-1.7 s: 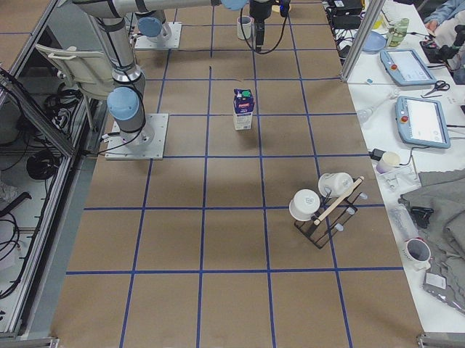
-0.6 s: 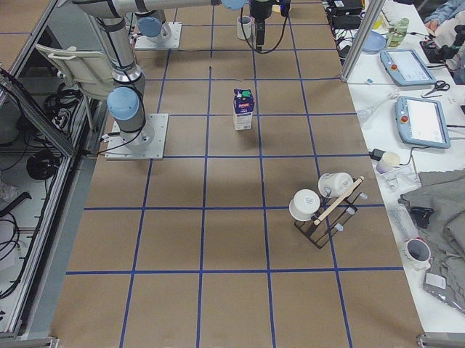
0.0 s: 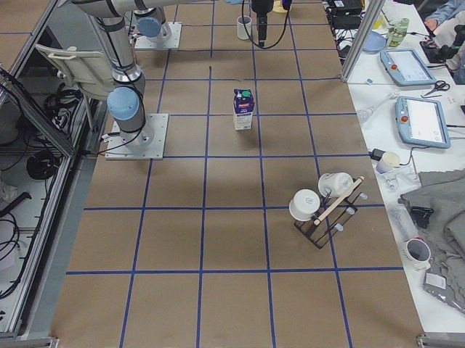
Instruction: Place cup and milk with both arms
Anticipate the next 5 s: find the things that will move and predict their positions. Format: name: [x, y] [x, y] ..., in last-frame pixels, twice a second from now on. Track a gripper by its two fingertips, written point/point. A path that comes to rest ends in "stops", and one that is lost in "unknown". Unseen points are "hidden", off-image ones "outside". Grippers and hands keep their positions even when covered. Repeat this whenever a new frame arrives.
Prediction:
white cup: [244, 28] [244, 28] [244, 28] [244, 28] [244, 28] [244, 28] [244, 28] [247, 27] [254, 26] [261, 26] [261, 41]
left gripper: outside outside outside outside outside outside [244, 21]/[244, 19] [246, 23]/[246, 20] [253, 21]/[253, 19] [259, 19]/[259, 17] [258, 34]/[259, 32]

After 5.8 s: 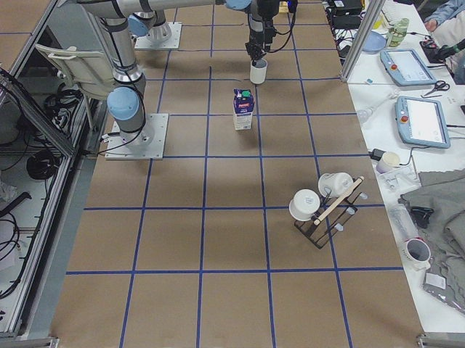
blue and white milk carton: [243, 109] [243, 109] [243, 109] [243, 109] [243, 109] [247, 103] [252, 93] [258, 82] [261, 78] [262, 80] [262, 82]
right gripper: [267, 51]/[267, 45] [264, 64]/[264, 58] [261, 77]/[261, 71] [256, 89]/[256, 82] [249, 96]/[249, 89] [249, 92]/[249, 86] [254, 80]/[254, 75] [259, 68]/[259, 64] [261, 63]/[262, 59] stops

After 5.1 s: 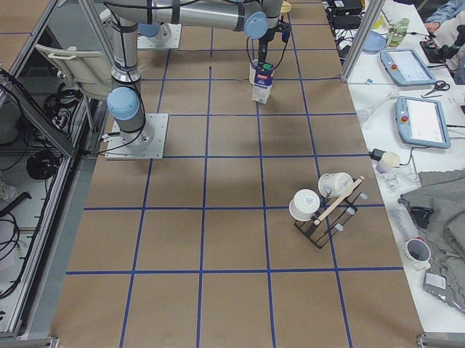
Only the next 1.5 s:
right gripper: [261, 65]/[262, 59] [263, 61]/[264, 55] [265, 56]/[267, 50] [266, 52]/[268, 46]

